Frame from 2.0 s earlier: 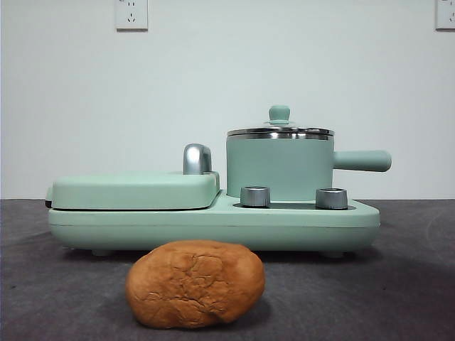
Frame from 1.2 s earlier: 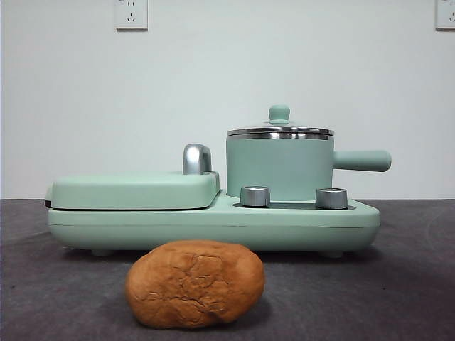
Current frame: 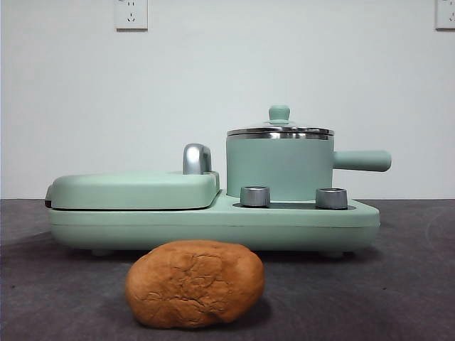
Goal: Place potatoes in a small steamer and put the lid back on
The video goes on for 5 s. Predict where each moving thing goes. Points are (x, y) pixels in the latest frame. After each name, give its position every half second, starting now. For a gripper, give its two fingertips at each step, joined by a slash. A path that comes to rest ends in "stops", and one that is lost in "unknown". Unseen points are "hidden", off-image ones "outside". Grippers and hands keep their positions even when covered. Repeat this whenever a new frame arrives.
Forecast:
left gripper: outside (100, 14)/(103, 7) (99, 14)/(104, 9) (139, 23)/(155, 13) (199, 54)/(220, 42) (255, 79)/(277, 69) (275, 95)/(296, 89) (273, 107)/(294, 103) (272, 112)/(293, 108) stops
right gripper: outside (402, 72)/(407, 77) (399, 76)/(415, 79) (396, 76)/(418, 81) (384, 56)/(408, 63) (379, 48)/(404, 57) (378, 47)/(404, 57) (378, 47)/(404, 57) (378, 47)/(404, 57) (379, 48)/(405, 59) (380, 51)/(406, 62)

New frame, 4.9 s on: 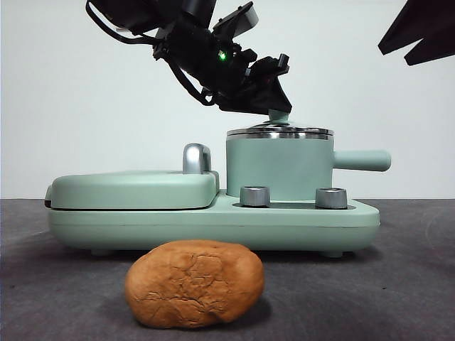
glass lid with green knob: (280, 126) (280, 126) (280, 125) (274, 102) (257, 72) (224, 51) (170, 45) (113, 36) (101, 35) (93, 35) (90, 37)
left gripper: (274, 113)/(291, 110) (275, 113)/(290, 111) (275, 112)/(290, 110) (269, 86)/(284, 83) (253, 55)/(269, 50) (221, 30)/(237, 25) (172, 21)/(187, 15) (120, 9)/(134, 2) (108, 7)/(122, 1) (102, 7)/(116, 1) (99, 9)/(113, 3)
right gripper: (380, 50)/(406, 62) (382, 53)/(407, 65) (382, 55)/(409, 67) (383, 56)/(409, 67) (383, 56)/(410, 68) (380, 57)/(405, 69) (352, 69)/(372, 84) (287, 126)/(308, 136) (223, 208)/(254, 200) (194, 274)/(227, 254) (206, 222)/(237, 218)

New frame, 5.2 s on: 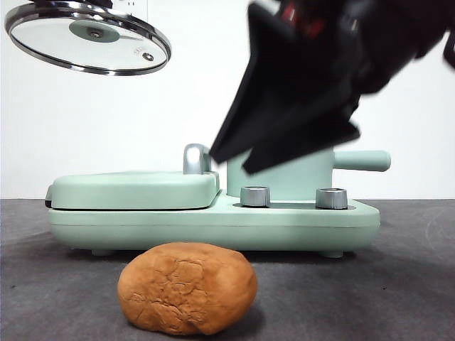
brown potato: (187, 288) (187, 288) (187, 288) (244, 200) (316, 88) (294, 77) (276, 100) hidden hidden hidden hidden
glass lid with green knob: (88, 37) (88, 37) (88, 37) (86, 39) (82, 40) (82, 40) (82, 40) (82, 40) (82, 40) (84, 39) (100, 28)
right gripper: (214, 158)/(246, 170) (187, 197)/(235, 198) (179, 272)/(232, 254) (239, 195)/(292, 183) (315, 79)/(368, 80) (290, 70)/(328, 73) (273, 96)/(302, 96) (270, 123)/(297, 123) (272, 151)/(296, 150) (274, 50)/(304, 59) (346, 16)/(379, 27)

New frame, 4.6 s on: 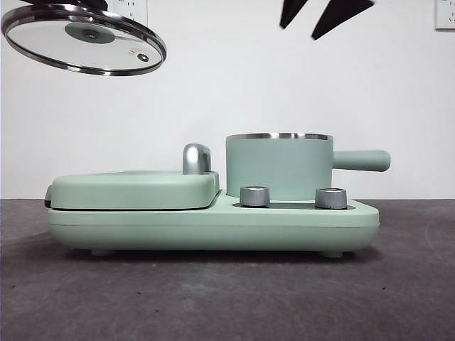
glass lid with green knob: (84, 39) (105, 25) (140, 9) (201, 38) (247, 72) (268, 101) (275, 115) (277, 120) (279, 123) stops
left gripper: (93, 12)/(107, 6) outside outside outside (241, 55)/(256, 49) (262, 86)/(277, 81) (269, 100)/(284, 96) (272, 108)/(287, 103) (274, 111)/(289, 107) (275, 112)/(290, 110) (274, 115)/(292, 112)
right gripper: (282, 27)/(314, 38) (365, 13)/(398, 24) outside outside outside outside outside outside outside outside outside

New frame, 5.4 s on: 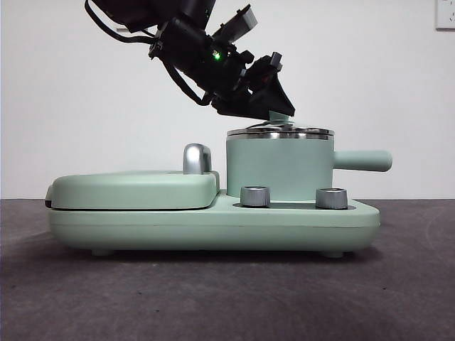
left gripper: (272, 119)/(294, 114) (259, 82)/(290, 71) (194, 43)/(225, 20) (110, 44)/(145, 16) outside outside outside outside outside outside outside

